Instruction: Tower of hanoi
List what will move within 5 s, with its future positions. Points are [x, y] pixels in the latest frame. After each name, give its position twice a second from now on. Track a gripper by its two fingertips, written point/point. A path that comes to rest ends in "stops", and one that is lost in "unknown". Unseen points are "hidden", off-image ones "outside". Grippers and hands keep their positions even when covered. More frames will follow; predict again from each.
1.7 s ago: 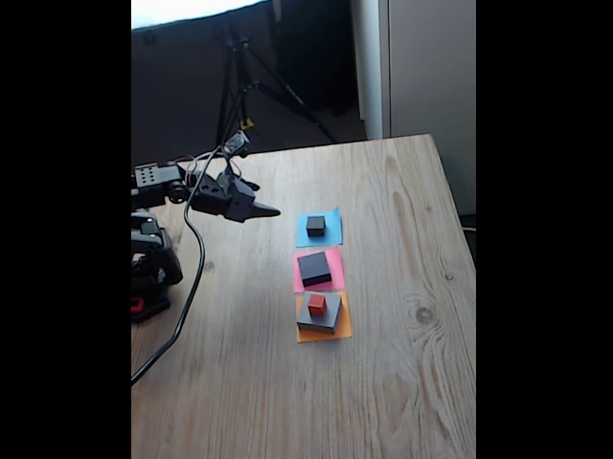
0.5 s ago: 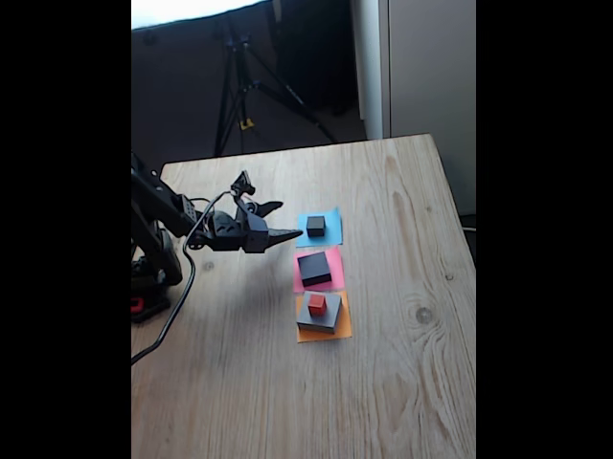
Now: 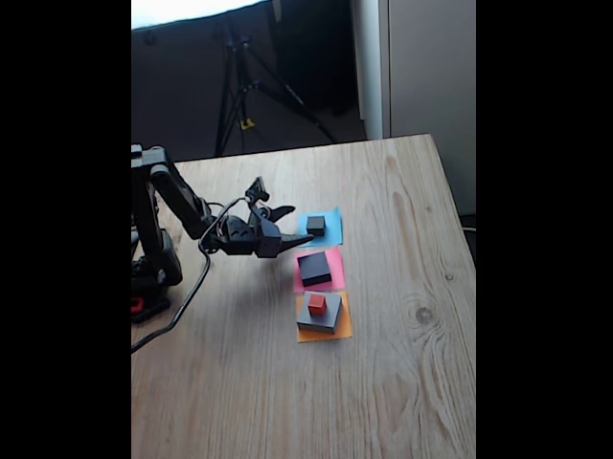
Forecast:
small black cube: [316, 226] [316, 226] [316, 226] [316, 226] [316, 226] [315, 224] [313, 222] [314, 223] [315, 223] [310, 223] [305, 203]
black robot gripper: [314, 237]/[295, 208] [318, 236]/[298, 208] [322, 235]/[302, 208] [324, 237]/[304, 211] [326, 237]/[307, 212] [327, 233]/[311, 212] [326, 231]/[313, 213] [325, 230]/[315, 216] [325, 230]/[315, 216] [320, 230]/[311, 216] [314, 212]/[307, 199]

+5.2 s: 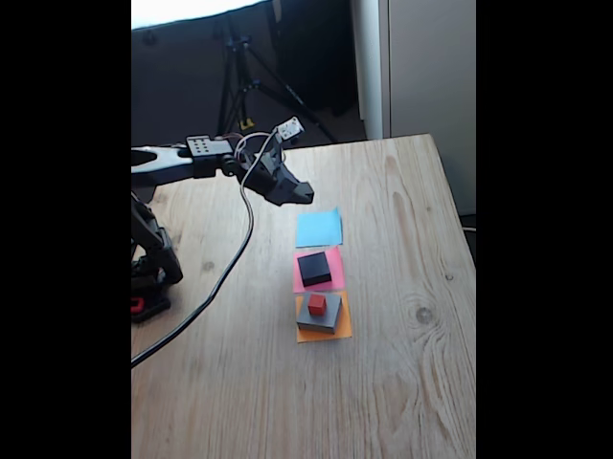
small black cube: [304, 192] [271, 161] [253, 160] [266, 204] [291, 235] [308, 254] [310, 258] [309, 261] stops
black robot gripper: [311, 202]/[305, 188] [279, 173]/[272, 159] [261, 173]/[255, 159] [273, 216]/[270, 200] [299, 246]/[295, 229] [317, 264]/[312, 245] [319, 269]/[313, 248] [318, 270]/[314, 250] [319, 266]/[316, 243] [321, 253]/[317, 230] [291, 240]/[289, 224]

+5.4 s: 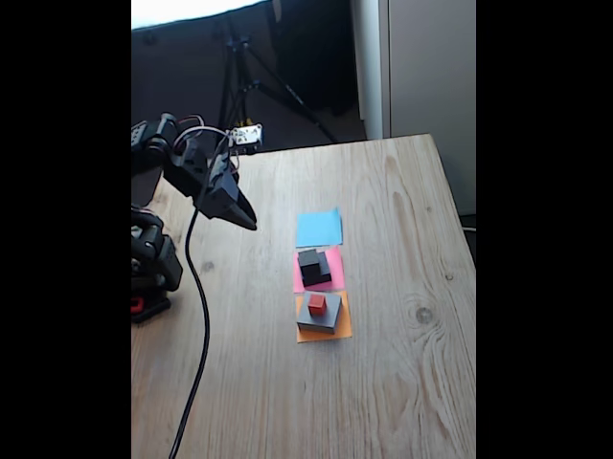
black robot gripper: [257, 229]/[257, 222] [237, 225]/[239, 216] [235, 236]/[240, 221] [277, 281]/[287, 249] [298, 300]/[307, 266] [311, 311]/[318, 275] [315, 316]/[323, 282] [318, 315]/[326, 282] [322, 313]/[328, 282] [322, 312]/[327, 286] [321, 312]/[324, 291]

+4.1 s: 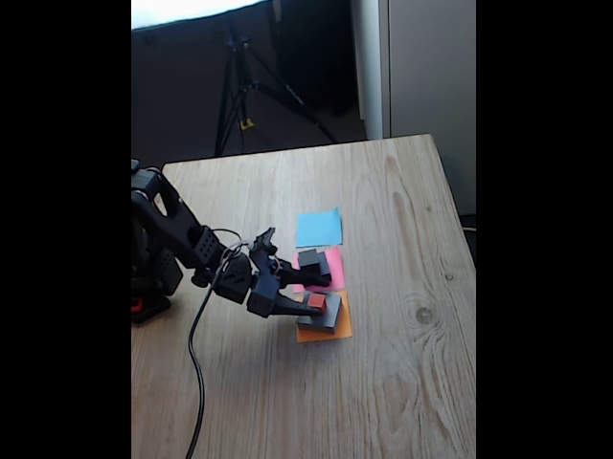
small red cube: [317, 304] [317, 304] [316, 303] [316, 302] [319, 292] [283, 226] [253, 186] [279, 206] [299, 234] [304, 245] [304, 249]
black robot gripper: [323, 313]/[329, 282] [322, 312]/[326, 287] [321, 312]/[324, 292] [321, 311]/[323, 293] [324, 301]/[326, 282] [287, 237]/[287, 219] [257, 198]/[256, 181] [283, 216]/[282, 200] [306, 243]/[302, 227] [312, 253]/[307, 237] [312, 257]/[307, 240]

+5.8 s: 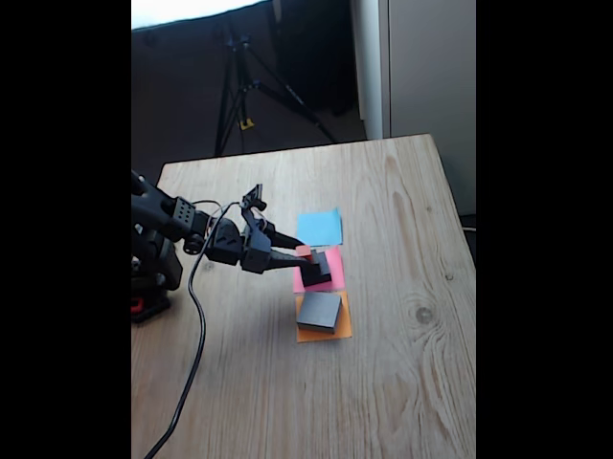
black robot gripper: [311, 263]/[306, 247] [313, 260]/[311, 242] [312, 243]/[310, 219] [279, 221]/[279, 211] [223, 209]/[225, 202] [238, 240]/[242, 230] [266, 276]/[275, 254] [287, 300]/[300, 266] [294, 310]/[307, 273] [298, 315]/[310, 272] [301, 321]/[314, 270]

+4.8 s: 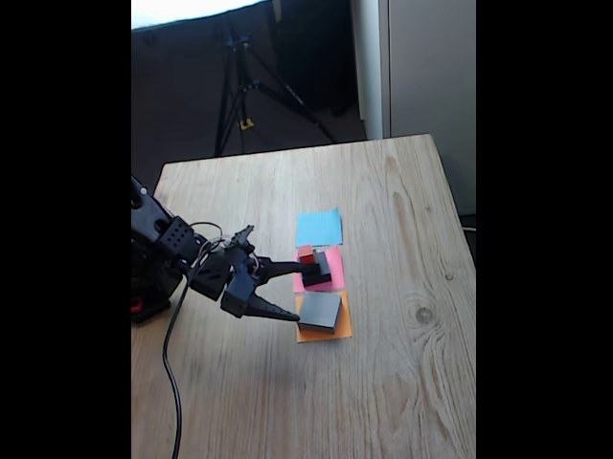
black robot gripper: [300, 318]/[313, 268] [302, 323]/[315, 272] [301, 328]/[314, 276] [300, 332]/[313, 280] [302, 336]/[315, 283] [306, 334]/[317, 282] [310, 332]/[319, 281] [310, 333]/[320, 283] [310, 334]/[320, 286] [311, 334]/[320, 290] [311, 334]/[320, 295]

